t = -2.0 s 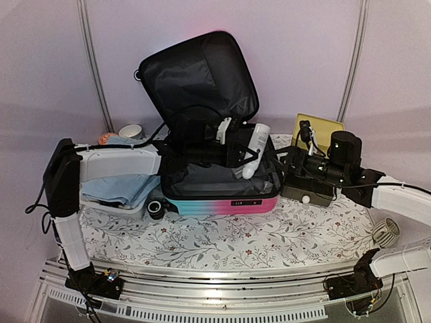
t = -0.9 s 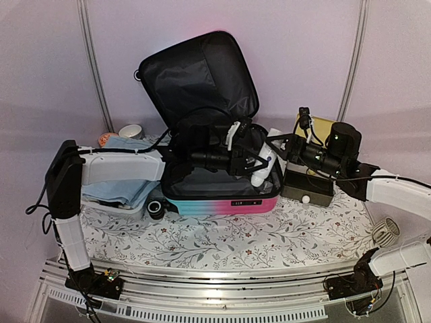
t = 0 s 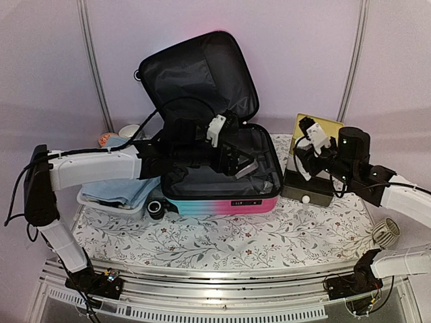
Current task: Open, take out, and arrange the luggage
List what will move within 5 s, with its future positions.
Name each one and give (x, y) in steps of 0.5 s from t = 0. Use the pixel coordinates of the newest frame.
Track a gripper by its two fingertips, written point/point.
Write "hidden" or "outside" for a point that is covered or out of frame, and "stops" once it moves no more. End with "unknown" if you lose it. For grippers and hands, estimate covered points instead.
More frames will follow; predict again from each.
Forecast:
white spray bottle: (303, 160) hidden hidden hidden (312, 182) (312, 182) (312, 182) (312, 182) (312, 181) hidden hidden
dark gray drawer: (308, 188) (308, 188) (308, 188) (308, 188) (308, 188) (308, 188) (308, 188) (308, 188) (308, 187) (309, 181) (309, 179)
robot's left gripper: (236, 149)/(253, 160) (233, 153)/(250, 164) (232, 155)/(250, 166) (232, 157)/(250, 168) (233, 157)/(250, 168) (240, 157)/(256, 165) (228, 162)/(245, 171) (232, 166)/(247, 176) (237, 164)/(249, 173) (235, 170)/(247, 179) (232, 167)/(245, 176)
robot's right gripper: (294, 150)/(306, 140) (293, 174)/(298, 161) (297, 178)/(302, 165) (294, 175)/(301, 163) (315, 182)/(332, 163) (291, 153)/(312, 148) (288, 171)/(306, 175) (314, 202)/(316, 203) (318, 199)/(318, 200) (319, 184)/(319, 184) (321, 184)/(321, 184)

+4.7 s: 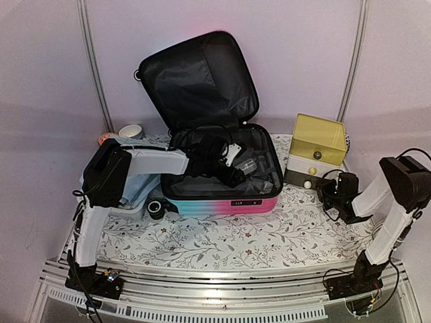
robot's left gripper: (232, 170)/(245, 180) (233, 164)/(246, 173) (229, 171)/(242, 180) (213, 161)/(225, 173) (202, 157)/(209, 170) (207, 160)/(212, 173) (215, 159)/(219, 171) (224, 161)/(229, 171) (230, 162)/(234, 172) (235, 170)/(239, 180) (230, 172)/(233, 180)
robot's right gripper: (318, 186)/(318, 186) (327, 178)/(327, 179) (337, 163)/(338, 168) (337, 162)/(341, 169) (330, 155)/(339, 165) (329, 156)/(338, 165) (327, 158)/(336, 167) (319, 157)/(328, 166) (304, 156)/(314, 164) (306, 153)/(316, 161) (309, 153)/(319, 162)

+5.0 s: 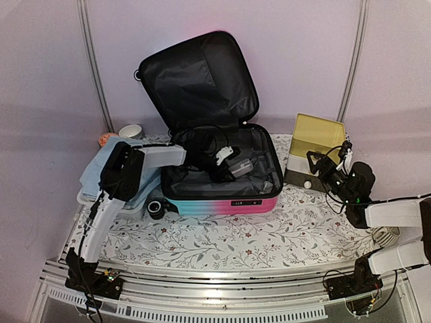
translucent plastic case: (240, 169) (227, 167) (214, 152) (211, 150) (210, 152) (211, 151) (212, 151) (212, 151) (219, 155) (227, 159) (235, 159)
white drawer: (312, 167) (312, 167) (312, 167) (312, 167) (312, 168) (312, 168) (312, 168) (312, 169) (313, 173) (315, 178) (315, 178)
robot's left gripper: (231, 172)/(234, 180) (217, 172)/(221, 180) (203, 157)/(209, 166) (201, 154)/(208, 163) (200, 157)/(206, 166) (201, 155)/(208, 165) (202, 157)/(209, 166) (202, 156)/(209, 166) (203, 162)/(210, 172) (217, 167)/(223, 177) (220, 167)/(227, 177)
robot's right gripper: (308, 153)/(319, 162) (319, 164)/(327, 177) (314, 170)/(315, 182) (314, 166)/(314, 174) (318, 174)/(318, 179) (319, 171)/(318, 183) (311, 170)/(311, 180) (312, 169)/(311, 175) (318, 184)/(317, 189) (319, 179)/(319, 195) (318, 181)/(322, 198)

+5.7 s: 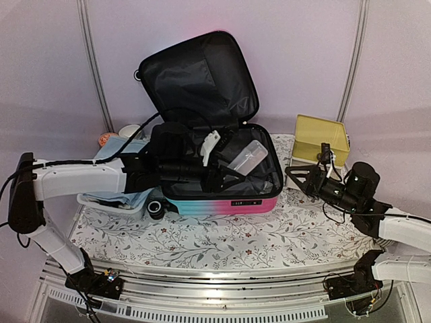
translucent plastic case: (247, 159) (254, 162) (272, 157) (297, 145) (300, 159) (301, 167) (313, 172) (325, 171) (330, 174) (327, 173) (315, 166)
robot's left gripper: (238, 168)/(244, 178) (247, 167)/(253, 176) (254, 173)/(261, 187) (241, 164)/(256, 184) (216, 162)/(237, 178) (209, 159)/(231, 173) (211, 156)/(233, 169) (207, 161)/(229, 173) (204, 159)/(227, 171) stops
robot's right gripper: (286, 170)/(291, 176) (266, 159)/(268, 156) (264, 155)/(266, 154) (294, 134)/(307, 134) (304, 161)/(317, 154) (312, 166)/(326, 155) (302, 159)/(325, 149) (325, 162)/(346, 167) (322, 160)/(340, 166) (326, 161)/(337, 166) (318, 153)/(325, 161)

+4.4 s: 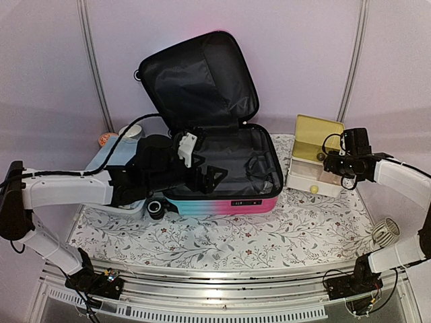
translucent plastic case: (329, 174) (317, 167) (311, 171) (313, 174) (313, 174) (314, 172) hidden hidden hidden hidden hidden
white drawer: (315, 178) (315, 178) (315, 178) (315, 178) (315, 178) (315, 176) (318, 170) stops
robot's left gripper: (204, 159)/(226, 172) (203, 160)/(225, 173) (201, 161)/(223, 174) (199, 157)/(221, 170) (200, 158)/(222, 171) (186, 158)/(212, 165) (183, 159)/(208, 166) (183, 159)/(208, 166) (182, 157)/(207, 164) (181, 157)/(205, 165) (184, 159)/(207, 167)
robot's right gripper: (325, 162)/(338, 166) (320, 153)/(328, 161) (315, 155)/(322, 170) (329, 157)/(341, 174) (336, 174)/(336, 174) (321, 189)/(321, 189) (320, 179)/(320, 179) (325, 171)/(325, 172) (327, 164)/(327, 164) (333, 154)/(337, 163) (322, 153)/(325, 164)

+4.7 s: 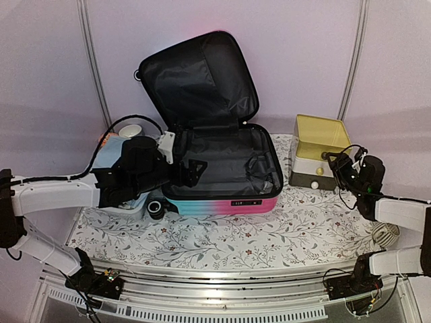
small clear jar: (267, 186) (267, 186) (267, 186) (267, 186) (267, 186) (269, 186) (269, 186) (269, 186) (269, 187) (267, 181) (288, 148)
yellow drawer: (323, 151) (324, 154) (325, 157) (327, 160) stops
robot's left gripper: (181, 157)/(206, 164) (184, 161)/(207, 170) (188, 164)/(210, 173) (205, 166)/(226, 177) (231, 182)/(245, 190) (251, 180)/(262, 185) (237, 177)/(250, 182) (201, 169)/(216, 175) (188, 175)/(204, 182) stops
robot's right gripper: (328, 154)/(332, 166) (322, 152)/(324, 160) (325, 158)/(326, 165) (329, 169)/(329, 180) (327, 166)/(335, 186) (334, 156)/(346, 171) (296, 150)/(312, 156) (248, 169)/(270, 174) (260, 179)/(279, 183) (266, 177)/(274, 178) (278, 110)/(287, 113)

